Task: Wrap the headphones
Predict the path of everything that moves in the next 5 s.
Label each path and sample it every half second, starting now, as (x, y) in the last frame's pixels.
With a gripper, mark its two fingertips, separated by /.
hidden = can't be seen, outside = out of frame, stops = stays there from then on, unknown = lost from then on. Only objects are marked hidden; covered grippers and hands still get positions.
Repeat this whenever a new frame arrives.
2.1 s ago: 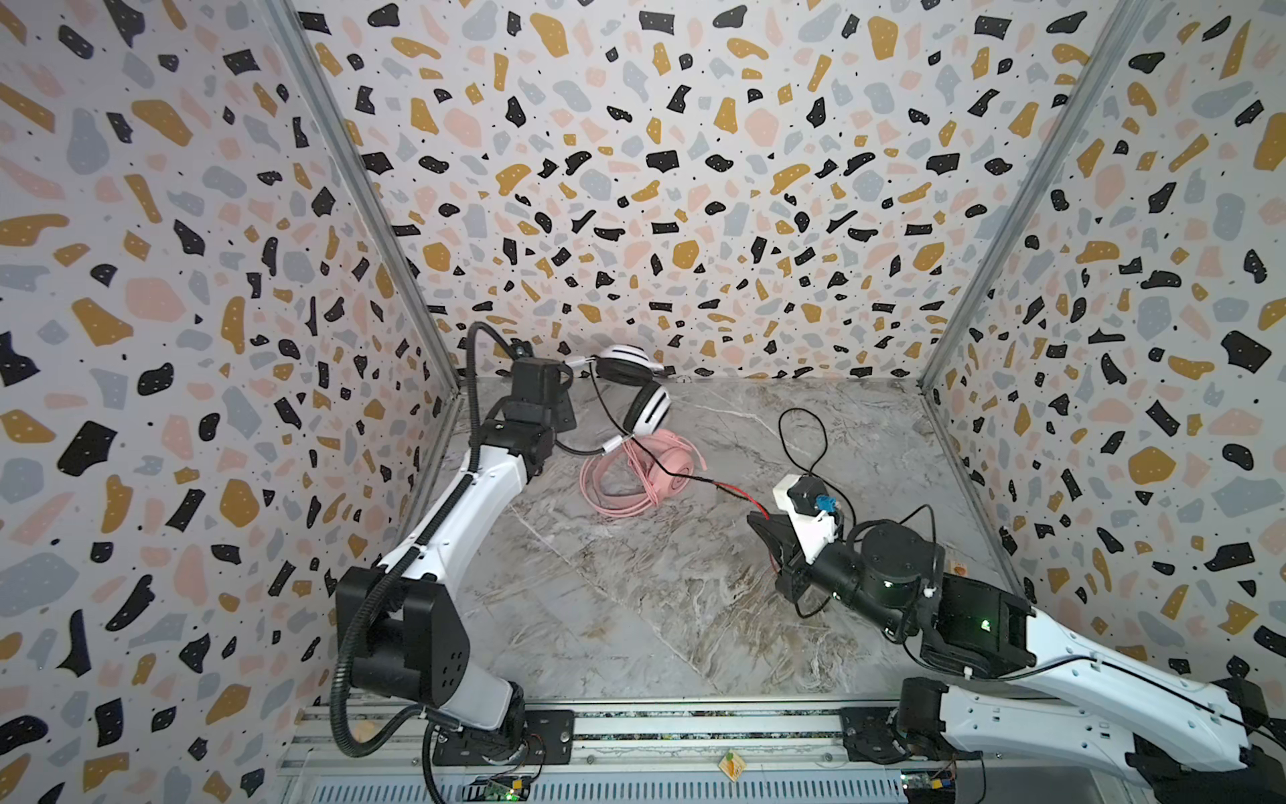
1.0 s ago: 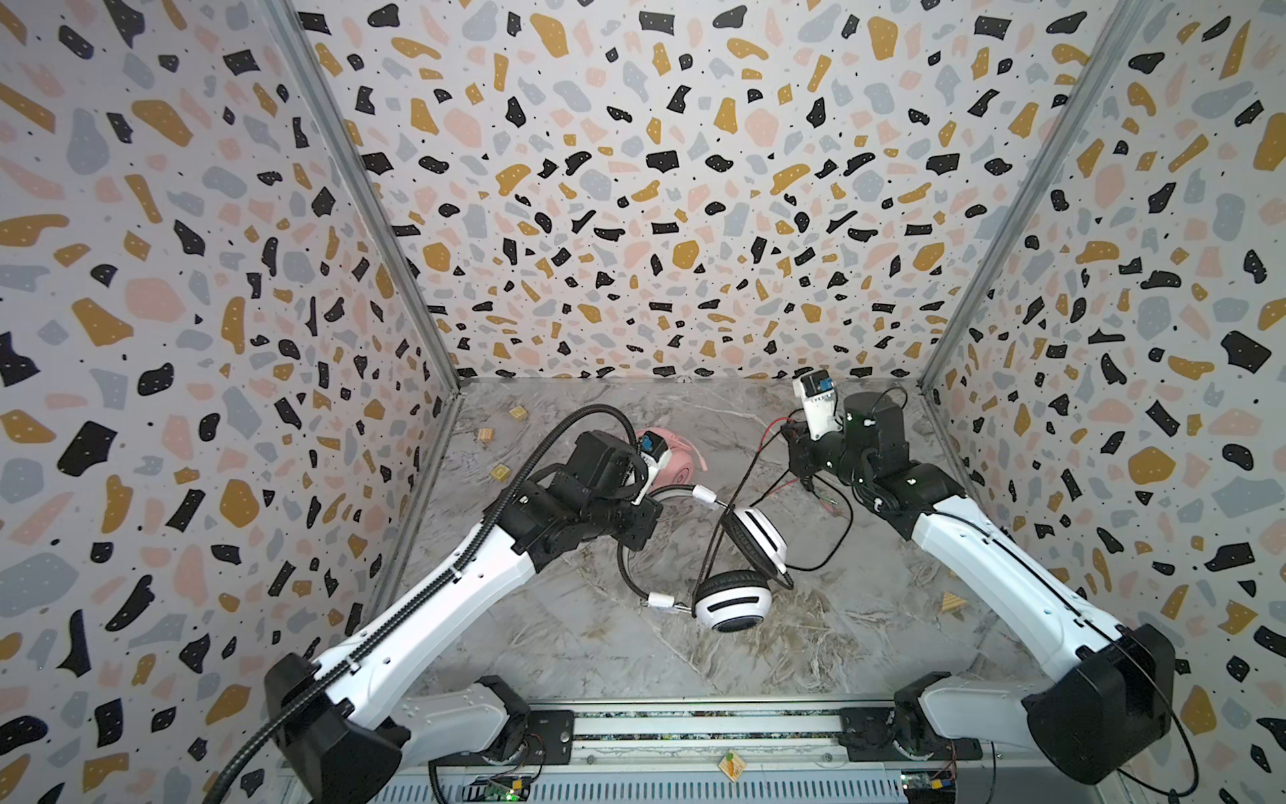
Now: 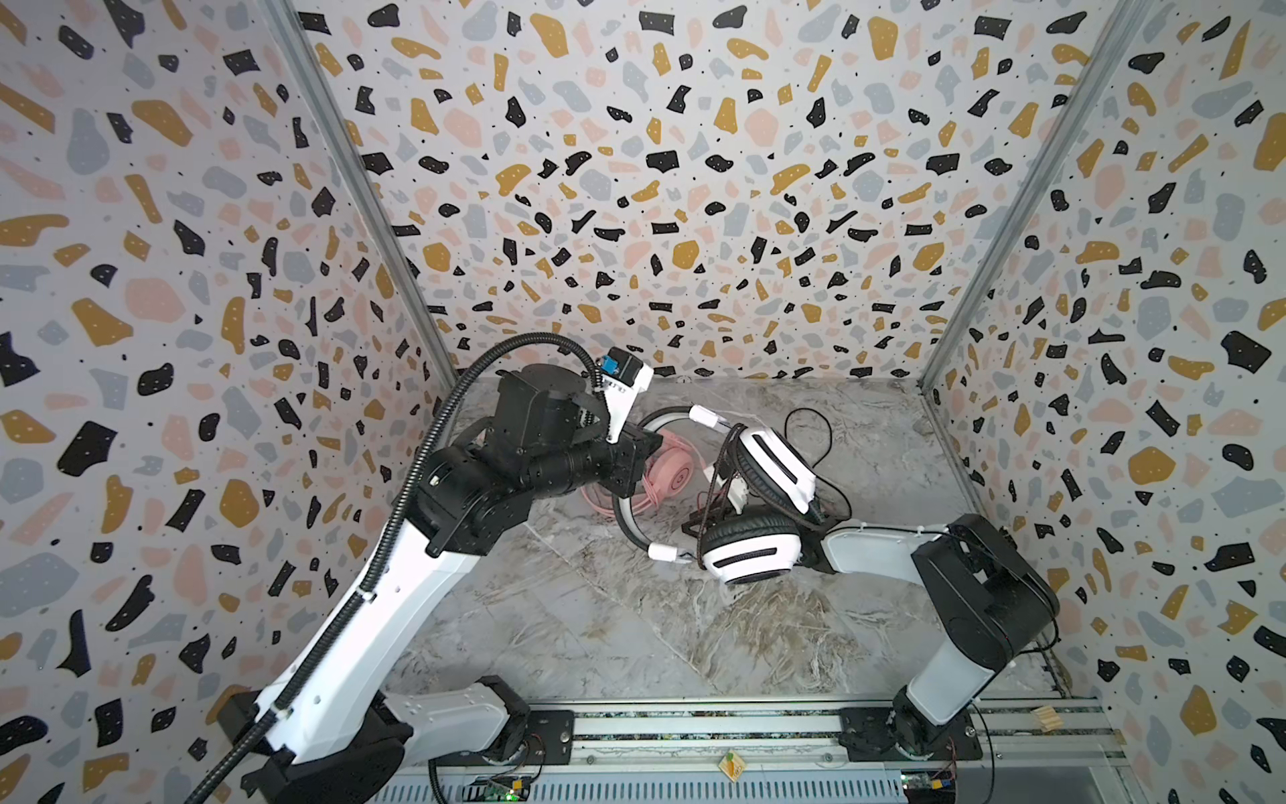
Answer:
black and white headphones: (721, 498) (695, 450) (637, 400) (629, 396) (665, 435) (718, 498) (728, 547) (736, 579) (750, 587) (753, 545) (715, 442)
robot's left gripper: (659, 439)/(660, 440) (623, 406)/(625, 407) (554, 390)/(556, 390) (538, 398)/(540, 398) (589, 421)/(591, 421) (655, 453)/(657, 454) (672, 494)/(673, 495) (677, 511)/(679, 512) (711, 502)/(712, 503) (699, 454)/(701, 455) (631, 390)/(633, 390)
robot's right gripper: (683, 525)/(690, 517) (699, 554)/(699, 554) (714, 576)/(714, 576) (716, 561)/(716, 561) (734, 489)/(735, 489) (776, 441)/(777, 441) (758, 448)/(759, 448) (725, 494)/(727, 492) (698, 509)/(706, 497) (695, 534)/(698, 530) (710, 555)/(710, 555)

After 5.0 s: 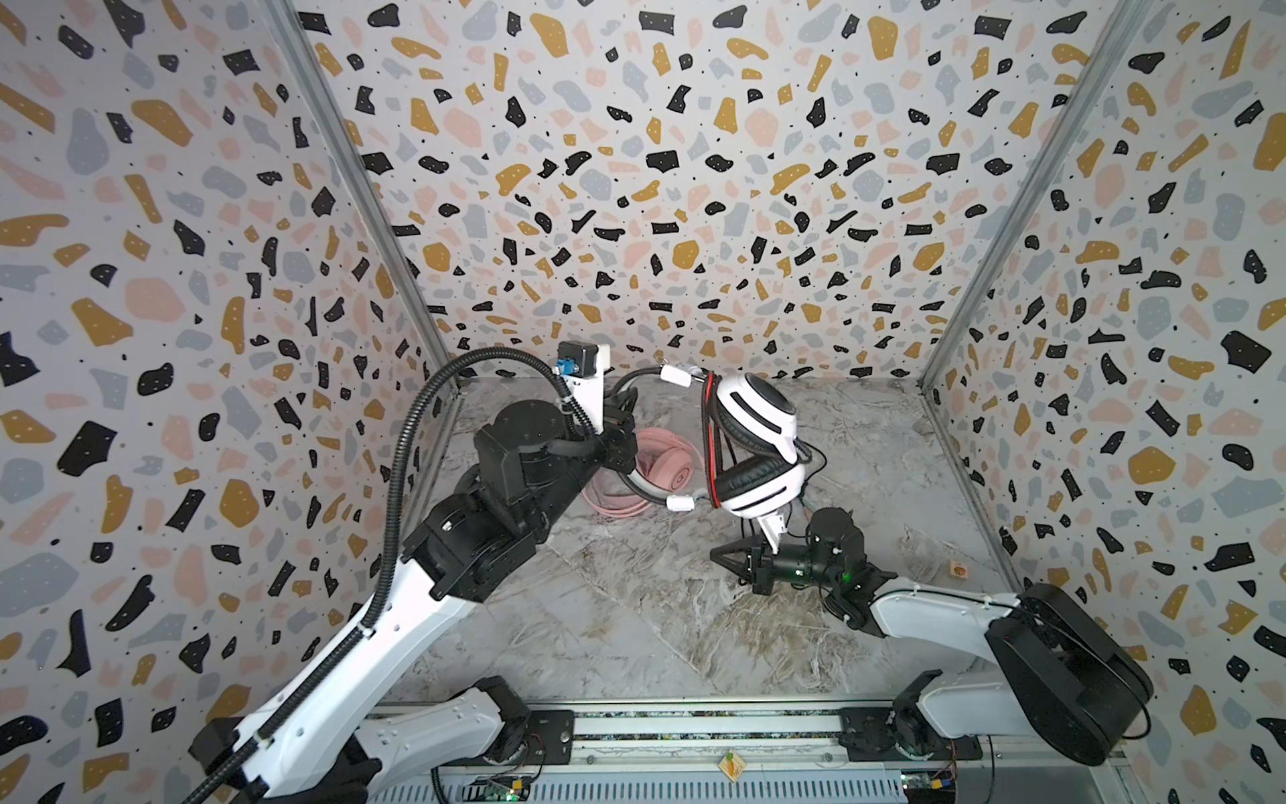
black and white headphones: (715, 442) (677, 408) (690, 437) (695, 481) (691, 525) (709, 559) (707, 547) (706, 552) (704, 558) stops
robot's left gripper: (631, 390)/(633, 390) (588, 385)/(590, 385) (612, 415)/(613, 415) (605, 443)/(606, 443) (625, 474)/(626, 475) (656, 497)/(657, 498) (651, 477)/(653, 479) (657, 471)/(659, 472) (651, 479)/(653, 480) (652, 493)/(654, 495) (647, 498)/(648, 499)
robot's right gripper: (710, 555)/(710, 555) (723, 569)/(723, 569) (725, 546)/(725, 546) (758, 500)/(759, 499) (745, 468)/(753, 463) (746, 436)/(759, 427) (738, 505)/(759, 489) (704, 542)/(716, 517) (713, 500)/(713, 500) (779, 433)/(779, 432) (818, 400)/(818, 400)

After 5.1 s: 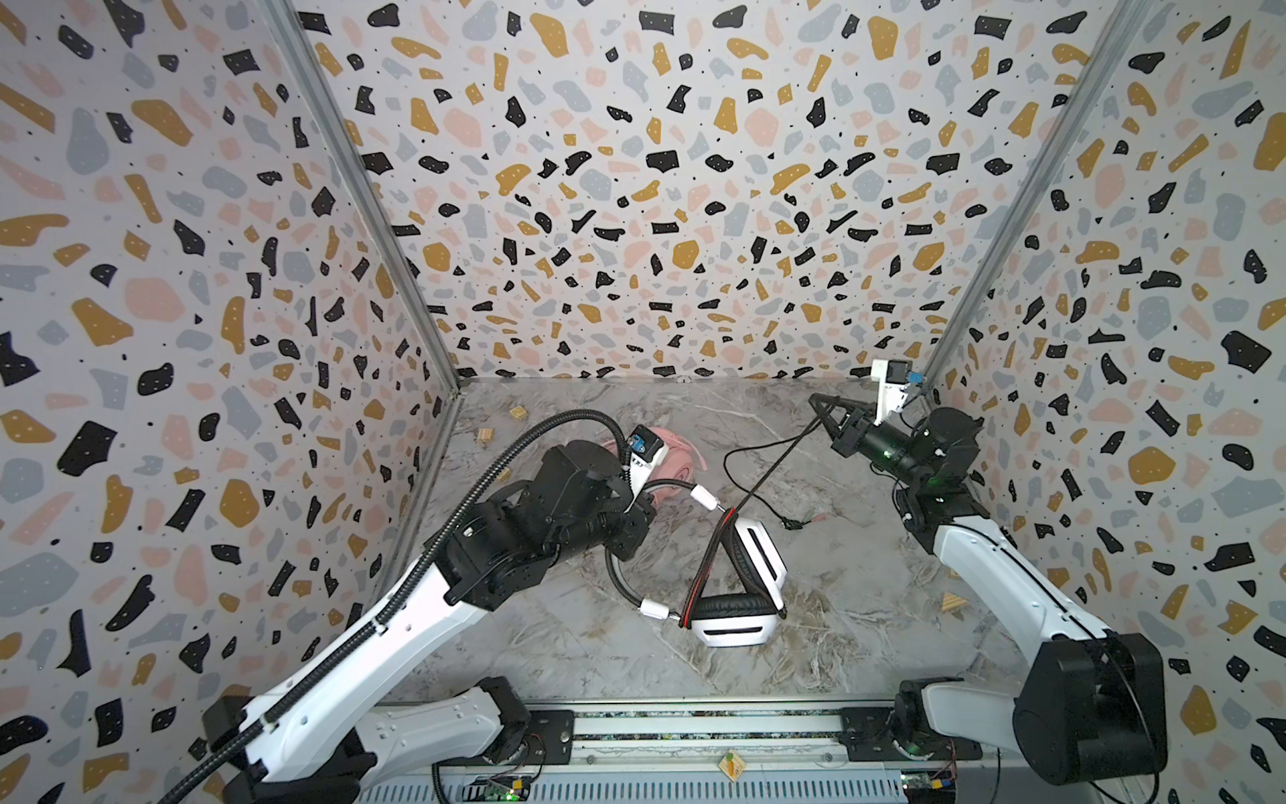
black and white headphones: (703, 565) (720, 550) (729, 503) (701, 445) (625, 386) (621, 413) (688, 488) (731, 542) (740, 547) (750, 537) (721, 478)
robot's left gripper: (650, 498)/(651, 499) (666, 481)/(667, 483) (668, 429)/(670, 430) (628, 382)/(630, 382) (543, 389)/(544, 388) (526, 416)/(528, 415) (619, 462)/(620, 462) (678, 493)/(680, 494) (677, 483)/(679, 484) (694, 457)/(696, 458) (677, 426)/(679, 427)
robot's right gripper: (812, 399)/(813, 399) (724, 483)/(724, 483) (679, 506)/(681, 505) (672, 511)/(673, 511) (703, 552)/(703, 551) (750, 527)/(750, 526) (771, 458)/(772, 458) (759, 447)/(760, 446) (727, 489)/(732, 484) (715, 514)/(724, 500) (700, 521)/(701, 520)

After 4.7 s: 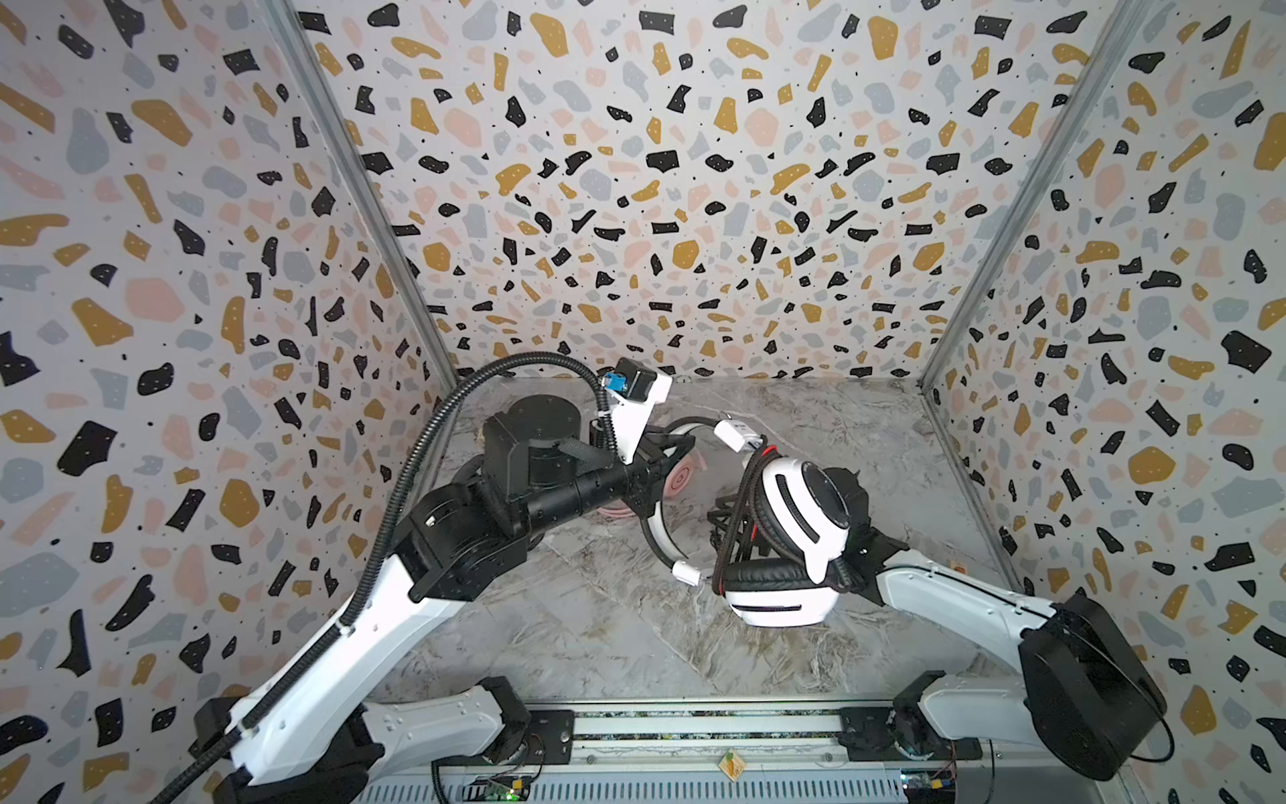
black and white headphones: (756, 527) (698, 445) (666, 419) (689, 470) (711, 515) (715, 538) (720, 552) (741, 529) (772, 528) (802, 540) (805, 508)
robot's left gripper: (692, 440)/(694, 442) (634, 401)/(636, 401) (555, 409)/(557, 409) (599, 445)/(601, 445) (654, 484)/(655, 485) (654, 492)/(655, 493) (661, 489)/(663, 490) (678, 473)/(680, 474) (714, 483)/(715, 484) (755, 511)/(756, 512) (747, 471)/(748, 471)
robot's right gripper: (707, 517)/(714, 505) (706, 526)/(707, 526) (712, 562)/(713, 560) (742, 492)/(743, 490) (742, 466)/(745, 463) (740, 459)/(746, 452) (749, 480)/(769, 463) (766, 526)/(791, 517) (833, 522)/(864, 528) (860, 515)/(889, 527) (851, 519)/(880, 529)

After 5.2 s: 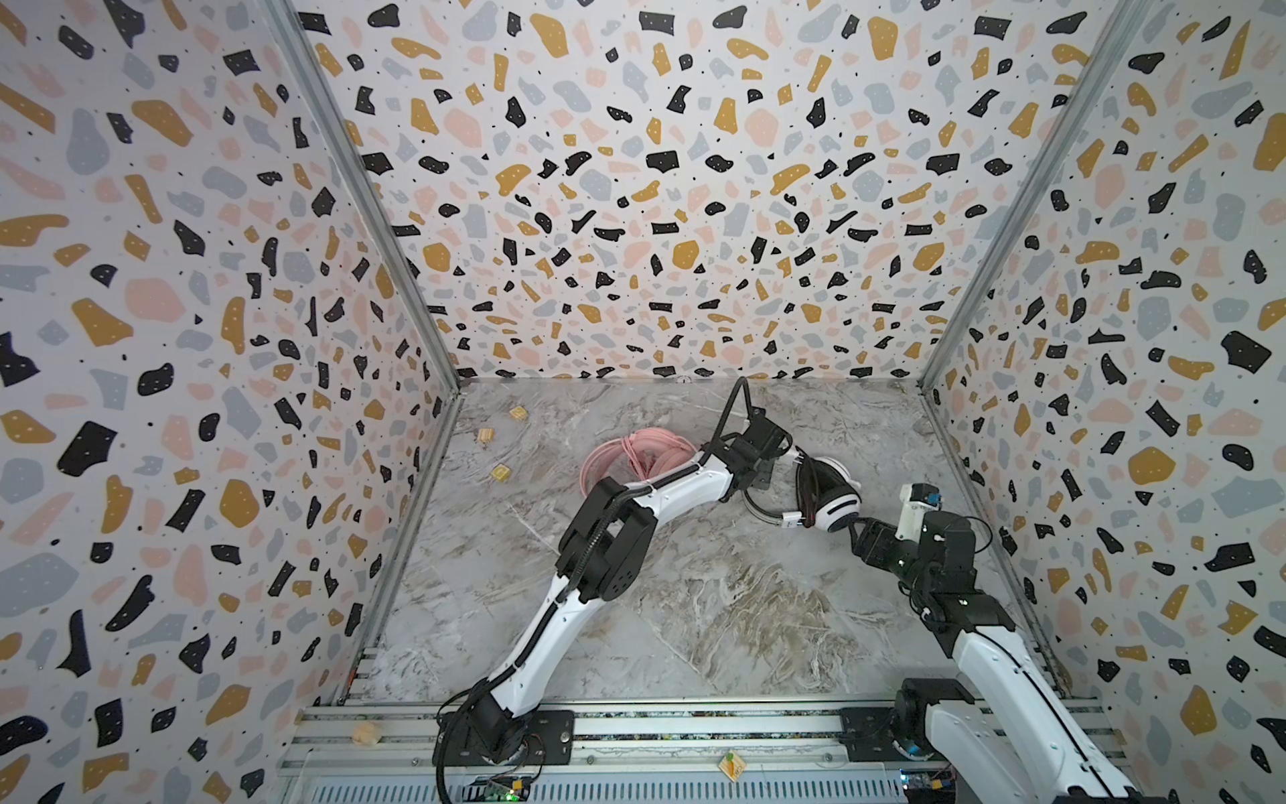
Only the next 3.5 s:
robot's left gripper: (749, 465)/(758, 468) (739, 453)/(765, 461) (681, 419)/(713, 425) (486, 501)/(544, 483) (452, 542)/(504, 516) (477, 509)/(531, 494) stops
robot's right gripper: (850, 519)/(878, 529) (858, 510)/(888, 522) (888, 481)/(923, 494) (876, 493)/(913, 498) (864, 497)/(902, 499) (852, 486)/(894, 486) (841, 487)/(891, 486) (841, 487)/(892, 487)

